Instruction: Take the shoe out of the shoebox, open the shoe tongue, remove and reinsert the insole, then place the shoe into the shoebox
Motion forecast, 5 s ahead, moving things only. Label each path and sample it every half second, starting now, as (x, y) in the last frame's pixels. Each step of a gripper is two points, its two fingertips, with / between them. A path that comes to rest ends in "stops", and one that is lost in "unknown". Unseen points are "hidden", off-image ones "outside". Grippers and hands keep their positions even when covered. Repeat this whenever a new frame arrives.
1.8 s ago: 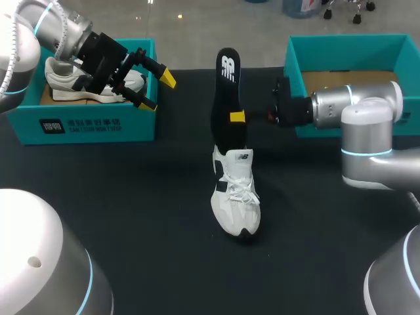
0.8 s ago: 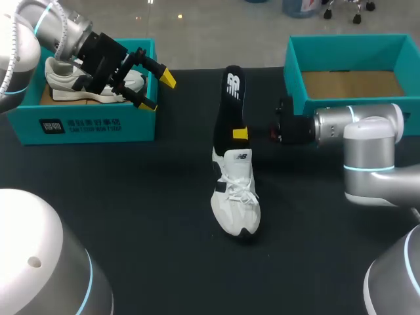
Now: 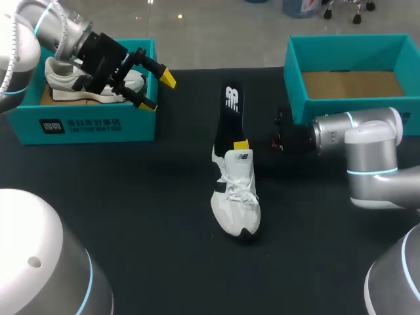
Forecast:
black insole: (232, 140) (232, 138) (232, 142) (232, 146) (231, 151) (230, 156) (230, 158) (230, 166) (232, 170) (232, 170) (233, 175)
robot's right gripper: (234, 147)/(234, 147) (233, 139)/(233, 137) (231, 132)/(231, 131) (230, 139)/(230, 139) (230, 150)/(229, 150) (226, 146)/(226, 145) (223, 140)/(223, 140) (224, 149)/(224, 149) (224, 150)/(223, 148) (222, 141)/(221, 140) (222, 149)/(222, 149)

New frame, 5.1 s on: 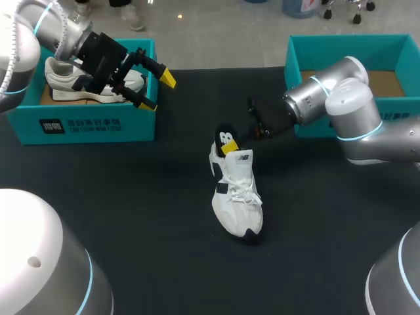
robot's right gripper: (222, 152)/(222, 152) (220, 155)/(219, 155) (220, 143)/(218, 142) (223, 141)/(222, 140) (226, 142)/(226, 140) (231, 139)/(232, 137) (227, 141)/(227, 141) (226, 142)/(226, 142) (225, 145)/(225, 145) (223, 144)/(223, 144) (222, 140)/(224, 138)

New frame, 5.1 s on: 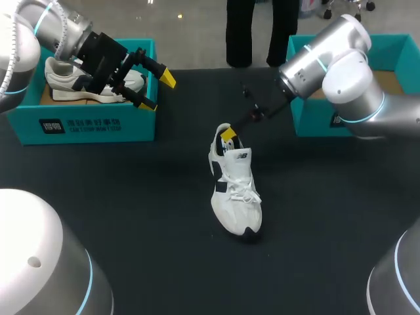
robot's right gripper: (222, 140)/(224, 137) (228, 129)/(231, 127) (238, 124)/(238, 124) (242, 121)/(242, 121) (236, 125)/(236, 125) (237, 140)/(237, 140) (235, 142)/(235, 142) (232, 148)/(232, 148) (233, 160)/(233, 160) (232, 173)/(232, 173) (228, 159)/(228, 159)

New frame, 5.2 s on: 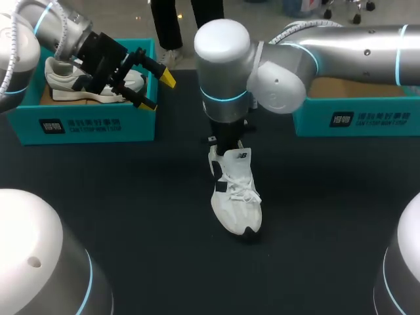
robot's right gripper: (229, 156)/(229, 156) (227, 153)/(227, 153) (230, 156)/(230, 156) (228, 157)/(228, 157) (224, 159)/(224, 159) (222, 160)/(222, 160) (232, 156)/(232, 156) (233, 163)/(233, 163) (229, 165)/(229, 165) (232, 161)/(232, 161) (233, 164)/(233, 164)

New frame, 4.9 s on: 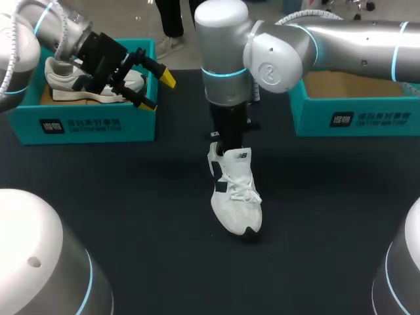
robot's right gripper: (233, 163)/(233, 163) (233, 167)/(233, 167) (234, 167)/(234, 167) (234, 169)/(235, 168) (223, 173)/(248, 168) (219, 173)/(251, 166) (220, 169)/(253, 163) (221, 166)/(255, 159) (224, 162)/(258, 155) (223, 172)/(259, 166) (233, 175)/(254, 172)

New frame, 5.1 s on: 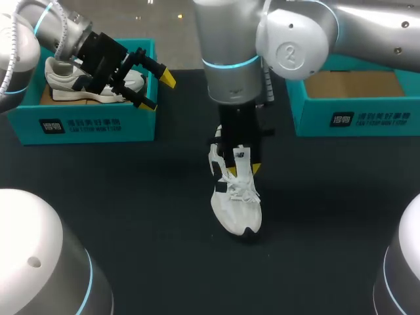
robot's right gripper: (236, 176)/(251, 173) (240, 178)/(240, 178) (233, 174)/(233, 174) (233, 169)/(233, 169) (250, 163)/(250, 163) (248, 163)/(248, 163) (240, 161)/(240, 161) (235, 159)/(235, 159) (233, 162)/(233, 162) (225, 153)/(225, 153) (221, 150)/(221, 150)

